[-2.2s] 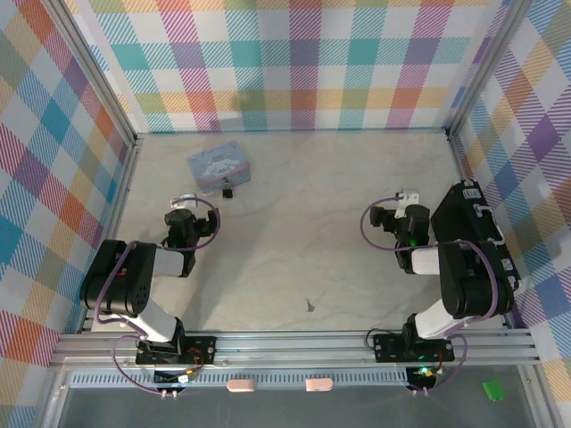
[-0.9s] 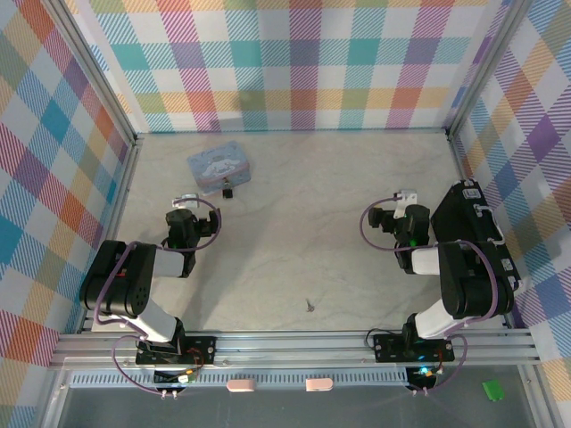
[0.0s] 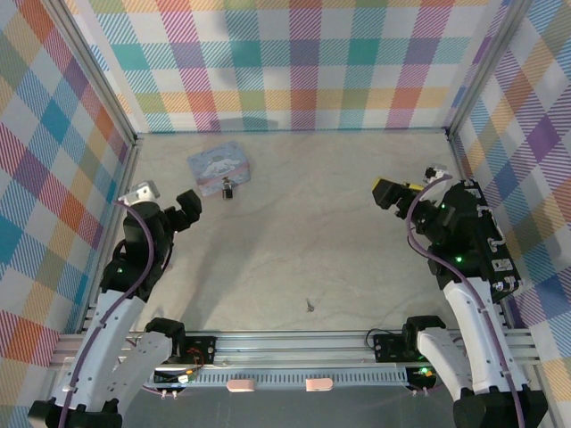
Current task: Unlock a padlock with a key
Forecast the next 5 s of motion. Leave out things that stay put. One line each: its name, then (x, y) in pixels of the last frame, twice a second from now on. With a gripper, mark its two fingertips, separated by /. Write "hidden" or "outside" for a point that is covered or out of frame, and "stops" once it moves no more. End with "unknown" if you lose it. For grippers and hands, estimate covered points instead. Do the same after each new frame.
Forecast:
small silver key: (310, 306) (310, 306) (310, 306) (310, 306) hidden hidden hidden hidden (300, 266) hidden hidden
robot's left gripper: (154, 204)/(187, 191) (180, 249)/(208, 238) (195, 259)/(224, 254) (190, 252)/(218, 249) (194, 254)/(222, 251) (195, 254)/(223, 252) (196, 255)/(224, 253) (196, 254)/(224, 253) (195, 254)/(223, 252) (225, 239)/(247, 236) (262, 221)/(280, 224)
robot's right gripper: (382, 178)/(409, 183) (344, 226)/(370, 230) (319, 281)/(348, 283) (315, 295)/(341, 302) (307, 298)/(321, 307) (310, 304)/(317, 309) (309, 304)/(315, 309) (313, 307)/(313, 307) (312, 282)/(312, 282) (302, 242)/(302, 242) (286, 228)/(286, 228)

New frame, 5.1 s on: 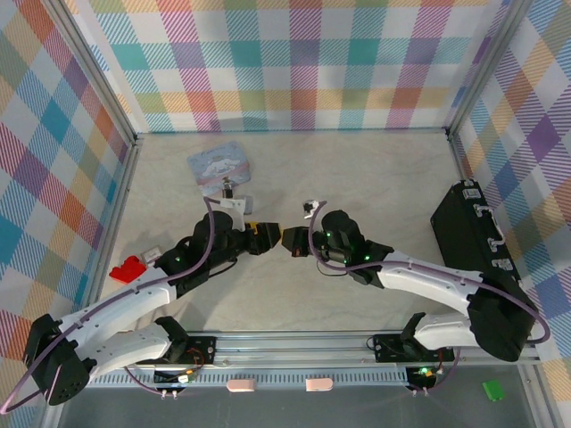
small silver key: hidden hidden hidden (275, 233) (275, 231) (276, 224) (277, 218) stops
robot's left gripper: (262, 221)/(279, 223) (266, 221)/(276, 223) (267, 221)/(274, 222) (270, 222)/(272, 222) (270, 219)/(270, 219) (265, 209)/(265, 209) (270, 203)/(271, 203) stops
robot's right gripper: (283, 230)/(284, 230) (278, 234)/(279, 234) (278, 233)/(279, 233) (278, 232)/(279, 232) (278, 230)/(283, 229) (280, 206)/(285, 206) stops

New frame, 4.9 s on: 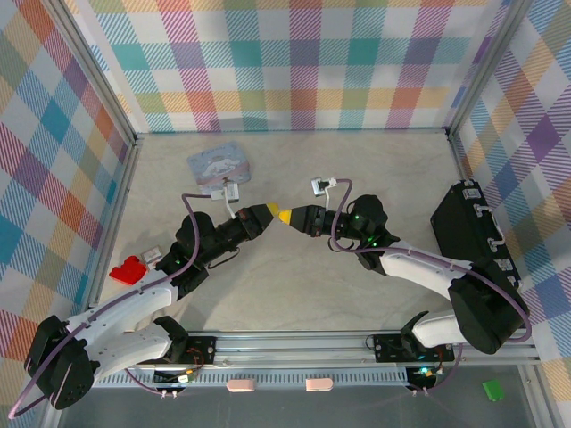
small silver key: (278, 216) (287, 221) (295, 226) (309, 232) (315, 234) (315, 235) (315, 236) (316, 237) (316, 237) (314, 239) (307, 246)
light blue tin box: (219, 167) (219, 167) (219, 167) (219, 167) (219, 167) (219, 167) (219, 167) (219, 167) (219, 167) (220, 170) (227, 185)
robot's left gripper: (274, 202)/(274, 202) (273, 203)/(274, 203) (229, 201)/(247, 199) (215, 193)/(244, 192) (211, 190)/(236, 189) (215, 189)/(236, 188) (219, 191)/(239, 188) (228, 189)/(239, 185) (232, 189)/(238, 187) (232, 193)/(234, 192) (231, 208)/(233, 207)
robot's right gripper: (282, 209)/(282, 209) (282, 210)/(282, 210) (292, 219)/(292, 219) (318, 230)/(318, 230) (322, 234)/(322, 234) (322, 235)/(322, 235) (322, 235)/(323, 235) (323, 235)/(323, 235) (323, 236)/(323, 236) (323, 238)/(323, 238) (314, 245)/(314, 245)

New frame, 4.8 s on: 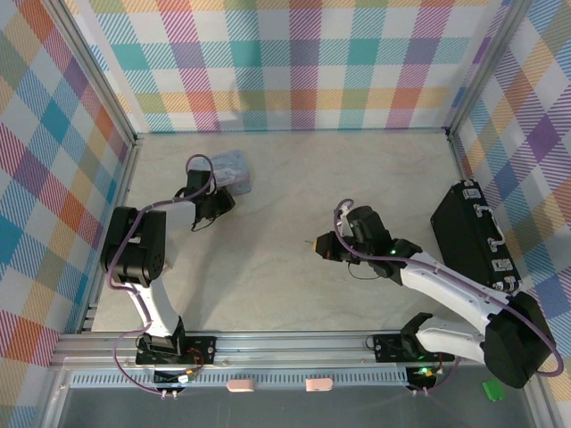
small silver key: (311, 243) (302, 251) (302, 251) (302, 249) (301, 249) (300, 249) (294, 252) (295, 260) (295, 262) (290, 258) (285, 254)
small black padlock: hidden hidden hidden (245, 244) hidden hidden hidden hidden (268, 247) (271, 245) (275, 243)
light blue tin box: (221, 175) (236, 200) (245, 218) (244, 219) (243, 219) (243, 219) (246, 220) (253, 224) (256, 221) (257, 219) (258, 217)
robot's left gripper: (229, 199)/(231, 198) (241, 226)/(243, 226) (250, 248)/(252, 248) (237, 251)/(248, 249) (242, 245)/(253, 245) (246, 241)/(252, 241) (250, 244)/(253, 244) (260, 248)/(262, 247) (270, 240)/(272, 238) (274, 239)/(275, 237) (274, 236)/(276, 234)
robot's right gripper: (319, 243)/(319, 243) (308, 250)/(309, 251) (308, 250)/(308, 250) (309, 249)/(310, 250) (310, 250)/(310, 250) (309, 247)/(309, 247) (302, 251)/(302, 251) (301, 262)/(301, 263) (299, 259)/(299, 260) (294, 255)/(294, 255) (291, 253)/(291, 254)

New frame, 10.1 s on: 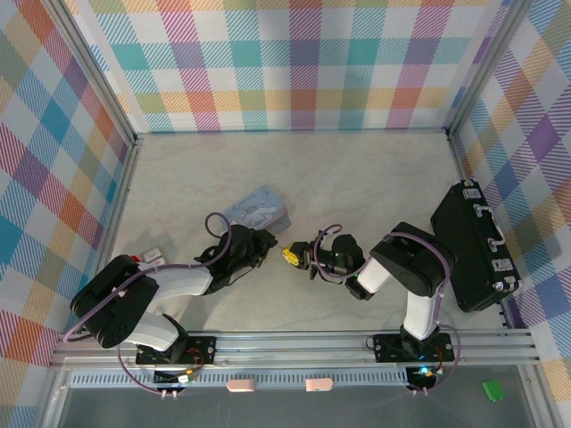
small silver key: (281, 248) (280, 247) (279, 246) (279, 245) (278, 244) (277, 243) (278, 243) (290, 236) (287, 237) (286, 240) (285, 242)
robot's right gripper: (287, 245)/(287, 245) (285, 245)/(285, 245) (284, 244)/(284, 244) (283, 243)/(283, 243) (283, 243)/(283, 243) (282, 241)/(282, 241) (282, 238)/(282, 238) (294, 232)/(294, 232) (292, 234)/(292, 234) (291, 236)/(291, 236) (290, 238)/(290, 238)

